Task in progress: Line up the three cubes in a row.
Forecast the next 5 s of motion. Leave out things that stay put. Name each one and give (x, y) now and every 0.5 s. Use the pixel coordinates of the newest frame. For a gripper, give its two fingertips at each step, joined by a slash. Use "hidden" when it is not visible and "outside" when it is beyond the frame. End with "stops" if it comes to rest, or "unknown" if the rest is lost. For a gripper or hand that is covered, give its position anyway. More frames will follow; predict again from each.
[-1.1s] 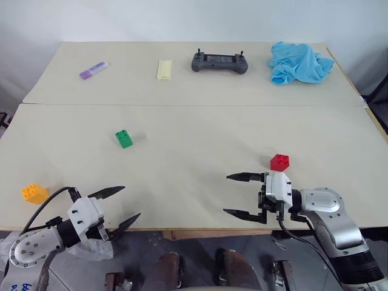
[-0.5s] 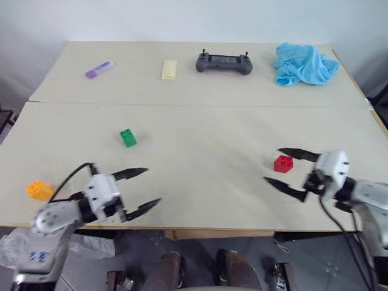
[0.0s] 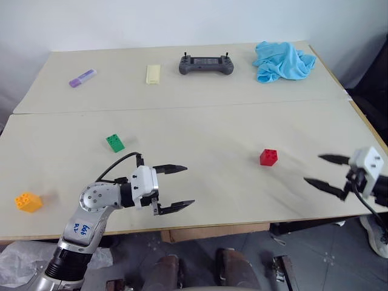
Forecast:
red toy brick: (269, 158) (275, 160) (270, 156) (218, 156) (205, 165) (206, 167) (208, 167) stops
green toy brick: (115, 143) (121, 140) (117, 142) (115, 142) (116, 142) (117, 142) (120, 141) (120, 140) (124, 139) (132, 136) (154, 144)
orange toy brick: (28, 202) (34, 196) (30, 200) (27, 202) (28, 201) (28, 200) (31, 197) (31, 197) (36, 193) stops
left gripper: (188, 169)/(195, 201) (181, 169)/(191, 199) (175, 173)/(186, 202) (146, 174)/(161, 199) (127, 176)/(146, 199) (80, 191)/(108, 202) (58, 192)/(90, 189) (97, 146)/(123, 143) (109, 139)/(134, 135) (125, 130)/(140, 131) (155, 134)/(162, 143)
right gripper: (318, 156)/(303, 178) (282, 149)/(275, 172) (264, 149)/(262, 161) (211, 150)/(211, 164) (200, 150)/(202, 169) (213, 137)/(213, 165) (227, 137)/(222, 166) (228, 141)/(223, 170) (226, 140)/(221, 170) (234, 141)/(227, 169) (246, 143)/(238, 172)

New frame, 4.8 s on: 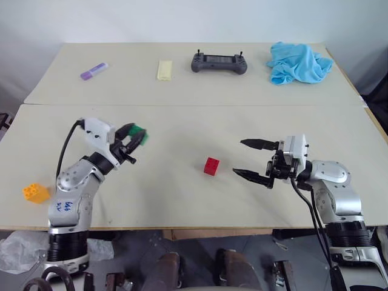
green toy brick: (138, 135) (179, 158) (181, 162) (179, 162) (173, 163) (176, 163) (177, 163) (175, 163) (174, 164) (176, 164) (172, 164)
orange toy brick: (36, 193) (35, 194) (37, 192) (38, 191) hidden (35, 193) (36, 192) (32, 196) (34, 188) (92, 159) (137, 160)
left gripper: (135, 124)/(145, 130) (186, 149)/(186, 162) (189, 154)/(187, 167) (184, 149)/(182, 170) (121, 133)/(139, 154) (30, 200)/(63, 197) (2, 228)/(36, 217) (14, 204)/(46, 190) (27, 190)/(48, 181) (86, 157)/(100, 164) (135, 155)/(140, 167)
right gripper: (240, 141)/(232, 169) (256, 147)/(246, 175) (256, 152)/(246, 179) (254, 151)/(244, 179) (234, 146)/(227, 176) (204, 145)/(203, 180) (196, 146)/(197, 182) (195, 148)/(195, 184) (194, 149)/(195, 185) (211, 151)/(209, 184) (230, 154)/(224, 185)

